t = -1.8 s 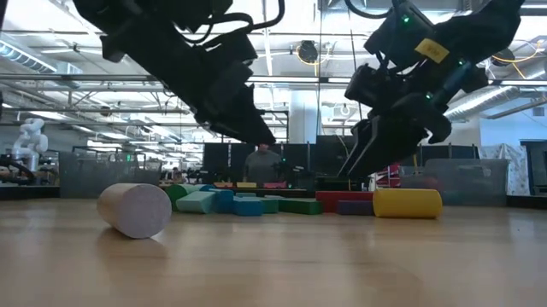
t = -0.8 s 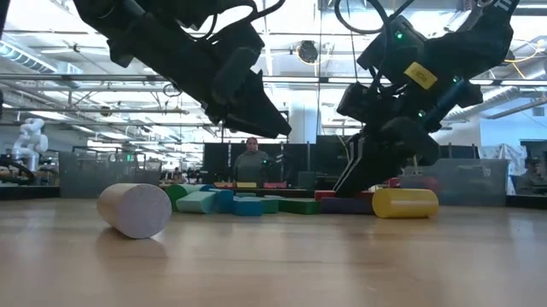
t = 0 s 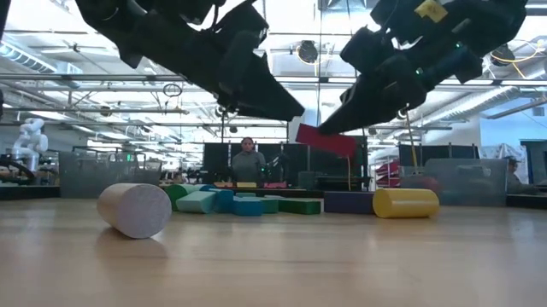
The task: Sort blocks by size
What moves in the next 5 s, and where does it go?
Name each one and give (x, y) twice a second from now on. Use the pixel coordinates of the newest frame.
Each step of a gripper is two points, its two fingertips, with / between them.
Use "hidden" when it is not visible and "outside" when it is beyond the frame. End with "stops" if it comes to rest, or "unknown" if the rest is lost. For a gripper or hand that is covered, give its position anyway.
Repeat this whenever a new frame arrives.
long red block: (326, 141) (325, 133) (313, 130) (259, 120) (175, 128) (129, 145) (115, 159) hidden hidden hidden hidden
long purple block: (355, 203) (355, 203) (355, 203) (355, 203) (355, 203) (355, 203) (355, 203) (355, 203) (353, 203) (343, 195) (325, 168)
yellow cylinder: (406, 203) (406, 203) (406, 203) (406, 203) (406, 203) (406, 203) (406, 203) (407, 203) (438, 206) (492, 211) (526, 213)
robot's left gripper: (293, 117)/(302, 111) (304, 127)/(309, 125) (306, 126)/(307, 125) (245, 110)/(248, 110) (161, 113)/(165, 114) (114, 144)/(119, 145) (109, 153)/(117, 155) (123, 149)/(134, 150) (183, 114)/(191, 110) (223, 107)/(227, 102) (255, 132)/(255, 130)
robot's right gripper: (317, 131)/(316, 132) (315, 123)/(314, 124) (314, 122)/(313, 123) (330, 139)/(330, 140) (341, 161)/(339, 160) (340, 158)/(337, 158) (341, 155)/(336, 156) (350, 188)/(343, 188) (355, 216)/(350, 214) (342, 207)/(341, 206) (319, 169)/(319, 169)

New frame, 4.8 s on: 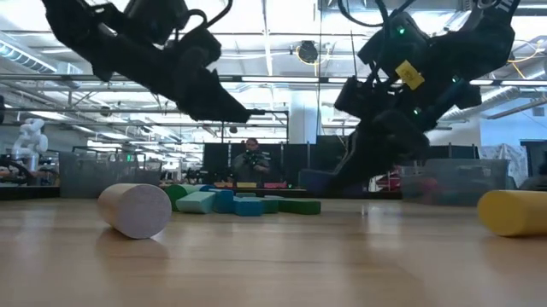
long purple block: (329, 183) (319, 145) (318, 144) (317, 139) (317, 140) (319, 142) (320, 142) (315, 140) (301, 130) (244, 125) (168, 133)
robot's left gripper: (248, 120)/(250, 116) (267, 128)/(266, 125) (293, 133)/(296, 130) (294, 133)/(297, 128) (310, 119)/(312, 115) (318, 135)/(320, 132) (319, 135)/(320, 133) (317, 130)/(318, 129) (298, 118)/(299, 117) (242, 117)/(246, 117) (167, 129)/(171, 130)
robot's right gripper: (326, 189)/(325, 188) (312, 149)/(312, 150) (312, 148)/(312, 148) (309, 141)/(309, 142) (309, 141)/(308, 141) (312, 143)/(311, 143) (312, 143)/(311, 143) (311, 140)/(309, 141) (316, 151)/(316, 151) (323, 172)/(321, 171) (310, 189)/(308, 189)

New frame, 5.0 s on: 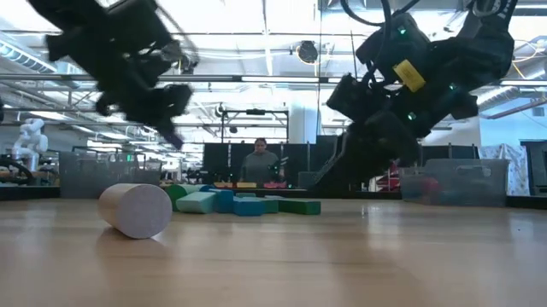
long purple block: (168, 133) (141, 148) hidden hidden hidden hidden hidden hidden hidden hidden hidden
long dark green block: (299, 206) (299, 206) (299, 206) (299, 206) (298, 206) (292, 198) (280, 161) (271, 123) (269, 106) (271, 103) (273, 100)
robot's left gripper: (167, 129)/(171, 130) (135, 143)/(141, 143) (128, 148)/(137, 149) (134, 149)/(144, 150) (169, 116)/(177, 117) (171, 119)/(178, 122) (212, 103)/(215, 102) (225, 87)/(227, 80) (250, 103)/(253, 93) (254, 111)/(261, 89) (256, 107)/(263, 86)
robot's right gripper: (310, 189)/(308, 189) (304, 180)/(303, 181) (291, 158)/(294, 166) (295, 169)/(304, 181) (281, 214)/(296, 213) (286, 211)/(292, 209) (273, 161)/(278, 160) (266, 126)/(270, 122) (271, 108)/(275, 102) (274, 104)/(278, 98) (272, 103)/(276, 97)

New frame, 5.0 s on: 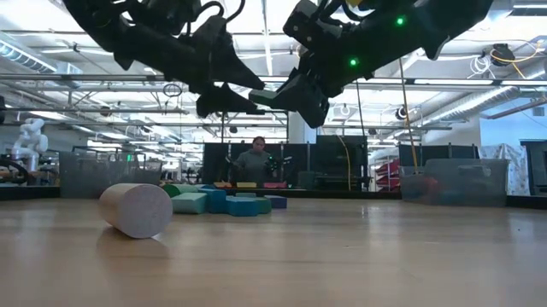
long dark green block: (273, 100) (272, 97) (272, 94) (268, 92) (263, 96) (246, 102) (184, 116) (136, 127) (123, 131) hidden hidden
robot's left gripper: (256, 107)/(263, 86) (255, 105)/(264, 87) (256, 106)/(266, 82) (261, 94)/(264, 82) (262, 89)/(264, 83) (237, 107)/(238, 103) (174, 112)/(178, 111) (125, 121)/(129, 122) (117, 126)/(124, 128) (120, 125)/(130, 127) (150, 118)/(160, 116)
robot's right gripper: (272, 103)/(276, 97) (272, 103)/(276, 97) (270, 97)/(275, 91) (269, 93)/(274, 87) (271, 96)/(276, 87) (282, 127)/(292, 111) (277, 156)/(284, 146) (281, 170)/(285, 164) (280, 177)/(282, 174) (278, 176)/(280, 174) (266, 192)/(280, 197)

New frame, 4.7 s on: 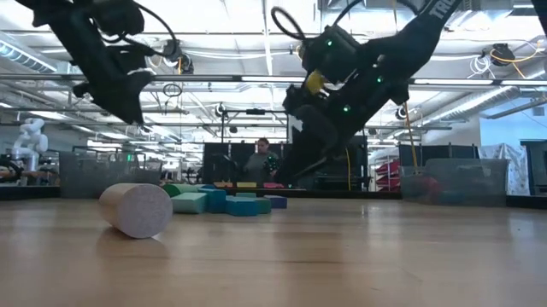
long purple block: (275, 202) (269, 201) (289, 198) (295, 198) (299, 197) (291, 193) (281, 188) (272, 175) (264, 156) (257, 150) (248, 137)
robot's left gripper: (133, 123)/(142, 123) (154, 122)/(163, 120) (170, 135)/(179, 133) (195, 125)/(204, 122) (196, 126)/(204, 123) (210, 139)/(216, 138) (233, 154)/(235, 154) (243, 160)/(240, 162) (251, 150)/(248, 150) (248, 150)/(246, 150) (241, 137)/(241, 137)
robot's right gripper: (274, 180)/(281, 183) (267, 196)/(284, 198) (303, 207)/(310, 199) (295, 177)/(305, 178) (295, 192)/(310, 189) (300, 206)/(310, 202) (291, 201)/(293, 200) (279, 175)/(281, 174) (268, 160)/(270, 159) (266, 156)/(268, 155) (287, 159)/(294, 156)

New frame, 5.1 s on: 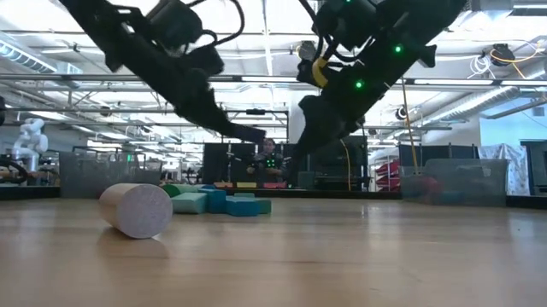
long purple block: (245, 133) (177, 136) (144, 153) (122, 164) (118, 167) hidden hidden hidden hidden hidden hidden
small teal green block: (245, 199) (245, 199) (245, 199) (245, 199) (245, 199) (245, 199) (245, 199) (245, 199) (269, 186) (309, 164) (349, 142)
robot's left gripper: (232, 133)/(233, 132) (168, 135)/(170, 136) (133, 146)/(137, 148) (120, 165)/(124, 166) (114, 165)/(126, 168) (131, 158)/(143, 160) (151, 143)/(162, 144) (167, 133)/(177, 134) (170, 132)/(180, 133) stops
robot's right gripper: (293, 156)/(302, 153) (300, 167)/(309, 162) (299, 167)/(308, 162) (298, 166)/(307, 161) (294, 163)/(303, 159) (251, 164)/(258, 162) (241, 195)/(250, 190) (240, 207)/(248, 204) (248, 204)/(252, 201) (283, 173)/(277, 174) (353, 145)/(348, 147)

